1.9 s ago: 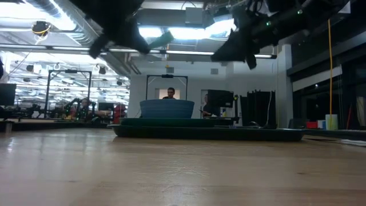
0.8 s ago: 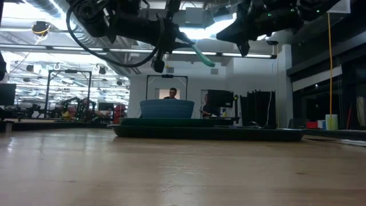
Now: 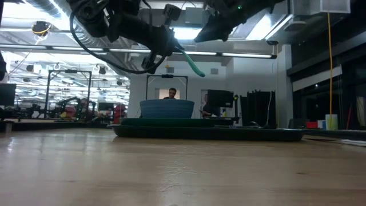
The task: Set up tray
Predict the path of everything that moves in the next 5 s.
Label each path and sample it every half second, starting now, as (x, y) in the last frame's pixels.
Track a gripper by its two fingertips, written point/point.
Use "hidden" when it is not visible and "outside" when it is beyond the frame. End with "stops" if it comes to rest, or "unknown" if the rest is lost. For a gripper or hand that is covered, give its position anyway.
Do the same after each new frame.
robot's right gripper: (196, 41)/(196, 42) (197, 42)/(198, 45) (184, 53)/(188, 55) (181, 55)/(186, 58) (180, 54)/(186, 58) (179, 53)/(185, 58) (177, 54)/(182, 58) (179, 56)/(181, 58) (180, 57)/(181, 58) (178, 55)/(181, 57) (176, 55)/(179, 57)

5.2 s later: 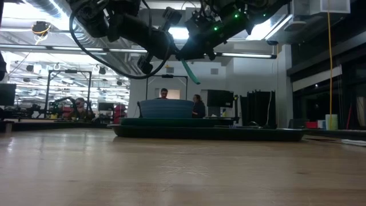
green-handled spoon: (182, 60) (182, 60) (182, 63) (183, 62) (185, 64) (189, 66) (200, 62) (215, 63) (224, 75) (226, 91) (227, 107)
robot's left gripper: (178, 51)/(178, 51) (179, 51)/(179, 51) (181, 47)/(179, 51) (178, 47)/(175, 52) (175, 50)/(172, 56) (171, 45)/(170, 48) (147, 27)/(147, 27) (123, 36)/(123, 36) stops
robot's right gripper: (176, 57)/(178, 59) (176, 57)/(177, 58) (177, 59)/(178, 60) (177, 58)/(178, 59) (179, 59)/(180, 60) (181, 63)/(182, 64) (192, 54)/(194, 55) (205, 59)/(206, 60) (220, 72)/(222, 73) (218, 92)/(221, 93) (221, 107)/(224, 108)

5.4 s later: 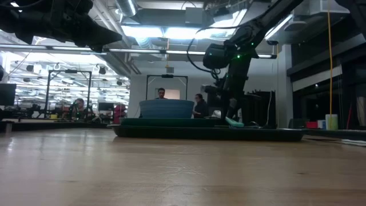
green-handled spoon: (228, 120) (228, 119) (228, 119) (228, 119) (228, 120) (230, 122) (230, 123) (230, 125) stops
robot's right gripper: (223, 121)/(226, 121) (223, 121)/(226, 121) (224, 121)/(227, 122) (223, 121)/(227, 122) (223, 122)/(227, 122) (226, 125)/(229, 126) (226, 125)/(229, 126) (225, 127)/(229, 128) (225, 127)/(230, 128) (225, 122)/(231, 123) (238, 82)/(241, 83)

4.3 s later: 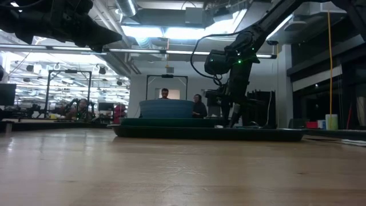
robot's left gripper: (121, 37)/(120, 37) (121, 37)/(120, 37) (121, 37)/(121, 37) (116, 45)/(116, 45) (108, 50)/(108, 50) (106, 52)/(106, 52) stops
robot's right gripper: (225, 126)/(230, 127) (233, 99)/(238, 100) (244, 66)/(245, 66) (254, 83)/(255, 83) (260, 75)/(260, 75) (276, 70)/(277, 71) (306, 75)/(307, 75) (327, 81)/(328, 82) (351, 99)/(353, 100) (361, 123)/outside (349, 136)/(361, 136)

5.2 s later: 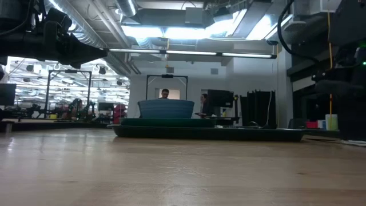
white-handled knife: (349, 142) (349, 142) (349, 142) (351, 142) (353, 137) (342, 125) (326, 101) (302, 76) (269, 54) (263, 72) (258, 89)
robot's right gripper: (346, 140)/(358, 141) (347, 147)/(359, 147) (352, 148)/(360, 148) (359, 148)/(362, 148) (355, 138)/(357, 139) (332, 127)/(334, 128) (311, 101)/(312, 102) (290, 74)/(292, 75) (261, 53)/(262, 53) (248, 70)/(250, 71) (253, 89)/(255, 89)

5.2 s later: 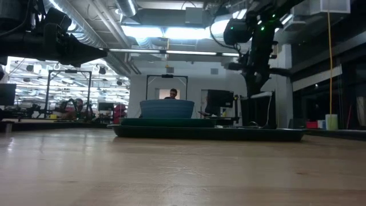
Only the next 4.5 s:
white-handled knife: (256, 96) (253, 113) (252, 120) (253, 122) (257, 129) stops
robot's right gripper: (250, 97)/(252, 97) (247, 118)/(248, 118) (246, 121)/(248, 121) (247, 122)/(248, 121) (248, 129)/(250, 129) stops

